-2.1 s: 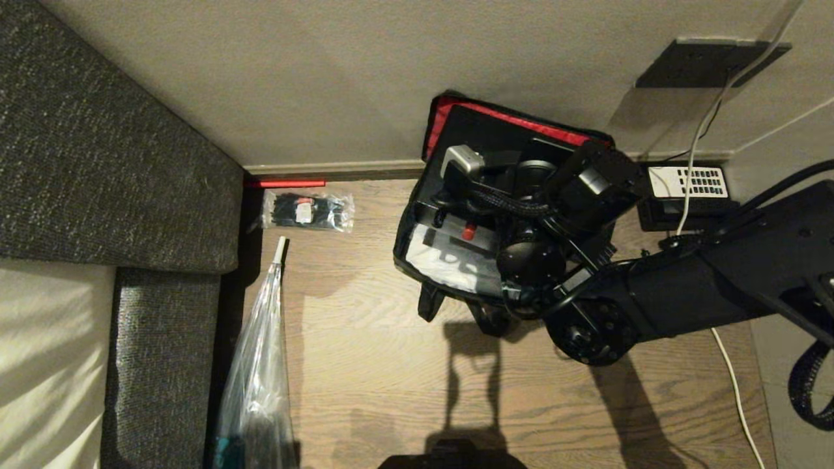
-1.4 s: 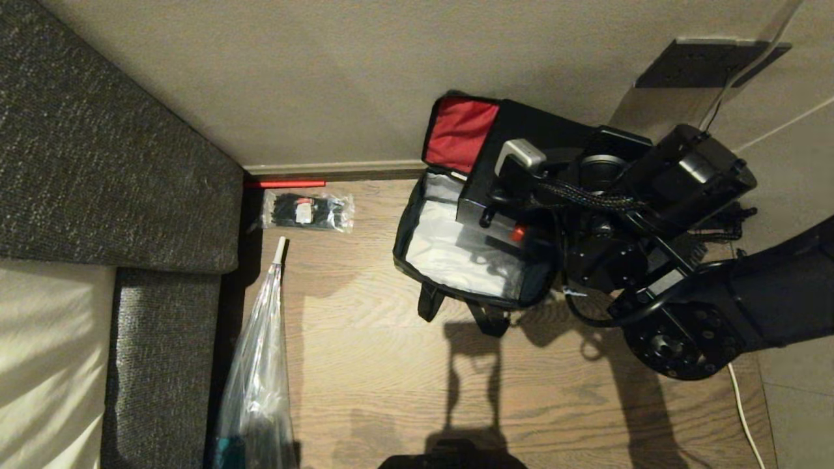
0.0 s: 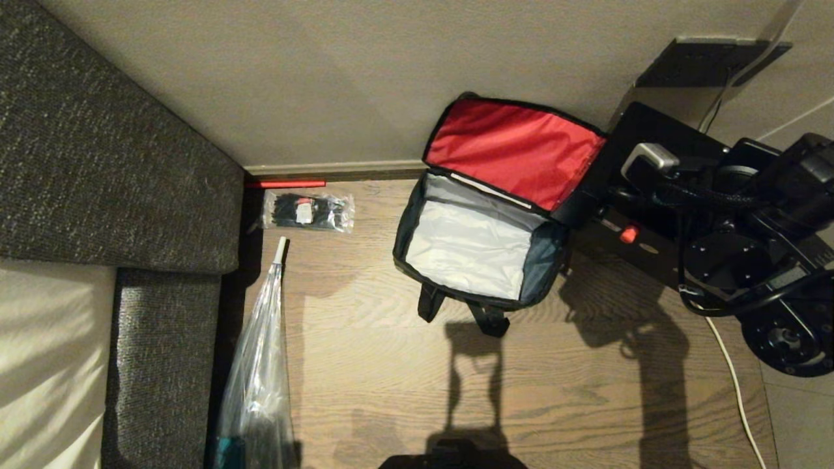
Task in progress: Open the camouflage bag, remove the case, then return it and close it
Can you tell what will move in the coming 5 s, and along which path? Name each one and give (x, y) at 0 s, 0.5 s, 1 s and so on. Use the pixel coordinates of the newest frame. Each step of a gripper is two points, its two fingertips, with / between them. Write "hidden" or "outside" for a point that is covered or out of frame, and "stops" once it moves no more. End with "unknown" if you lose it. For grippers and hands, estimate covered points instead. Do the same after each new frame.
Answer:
black case with handle: (679, 205) (696, 210) (697, 218) (679, 232) (666, 248) (659, 261) stops
robot's right gripper: (748, 139)/(755, 131) (785, 153)/(793, 146) (788, 163)/(795, 156) (766, 178)/(772, 172) (737, 202)/(742, 197) (707, 227)/(711, 222) (690, 246)/(709, 226) (656, 263)/(686, 229) (693, 240)/(706, 227) outside outside

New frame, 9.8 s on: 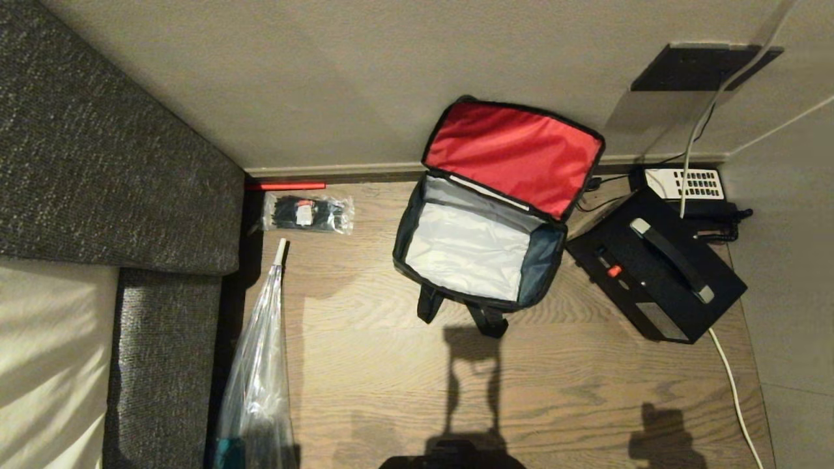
robot's right gripper: outside outside outside outside outside outside outside outside outside outside (824, 318)/(825, 318)

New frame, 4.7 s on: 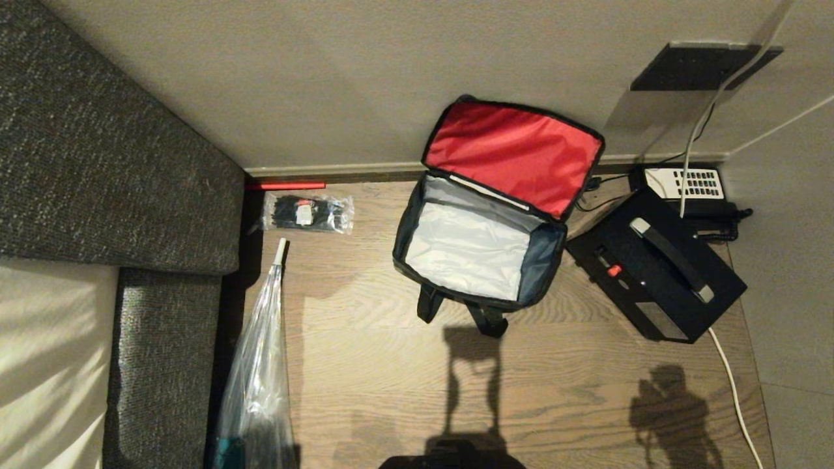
robot's right gripper: outside (724, 271)/(726, 271) (659, 246)/(684, 245) (655, 260)/(700, 236) (690, 253)/(742, 217) (664, 255)/(718, 223) (660, 249)/(714, 220) (674, 229)/(727, 202) (689, 229)/(739, 203) (697, 234)/(718, 222) (710, 217)/(716, 214)

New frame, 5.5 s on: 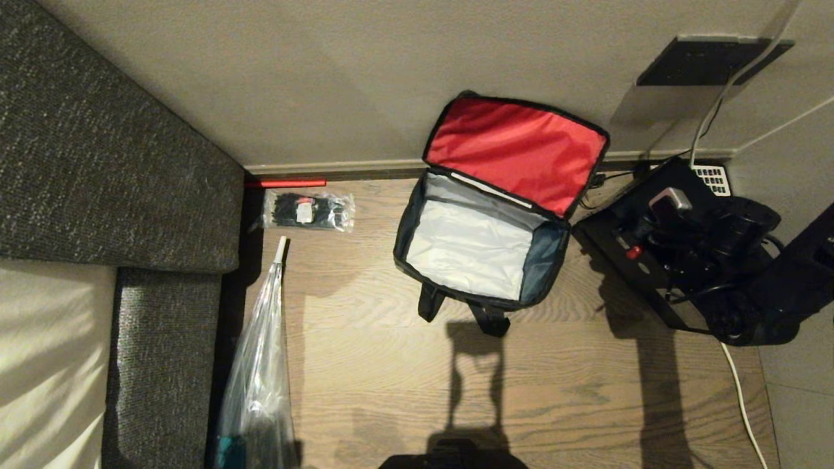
black case with handle: (675, 246) (693, 242) (701, 225) (692, 216) (654, 212) (610, 208) (572, 208) (540, 210) (510, 214) (497, 225) (491, 237)
robot's right gripper: (741, 200)/(748, 196) (776, 188)/(785, 183) (788, 155)/(799, 148) (779, 135)/(790, 127) (734, 136)/(745, 128) (672, 135)/(682, 127) (628, 134)/(637, 126) (580, 134)/(587, 127) (543, 141)/(550, 134) (522, 156)/(528, 150) (511, 175)/(517, 169)

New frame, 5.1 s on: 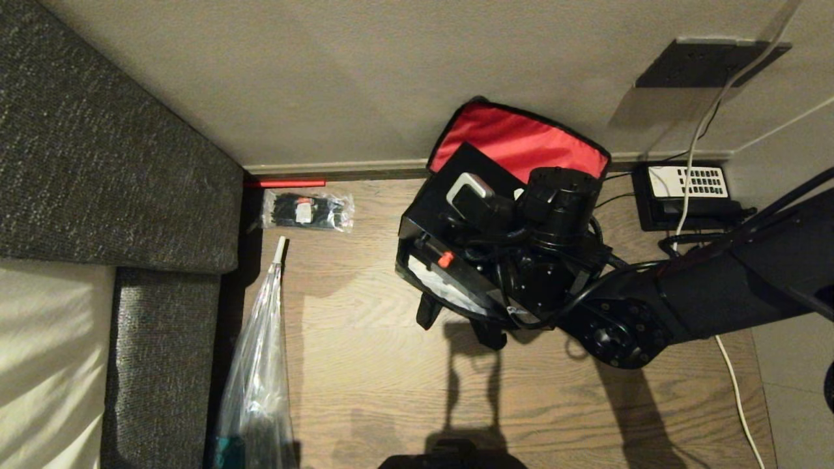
black case with handle: (490, 238) (502, 242) (504, 246) (503, 250) (500, 254) (497, 257) (496, 257) (501, 254) (507, 250) (508, 252) (504, 262)
camouflage bag with red-lined lid: (496, 215) (500, 221) (500, 221) (500, 226) (500, 228) (500, 230) (500, 231) (501, 231) (501, 231) (502, 233) (504, 239)
robot's right gripper: (511, 177)/(517, 171) (524, 181)/(530, 174) (522, 186)/(527, 178) (519, 191)/(525, 184) (514, 198)/(519, 190) (510, 201)/(515, 194) (506, 204)/(511, 196) (507, 194)/(512, 186) (516, 184)/(522, 176) (517, 200)/(522, 193) (508, 213)/(512, 206)

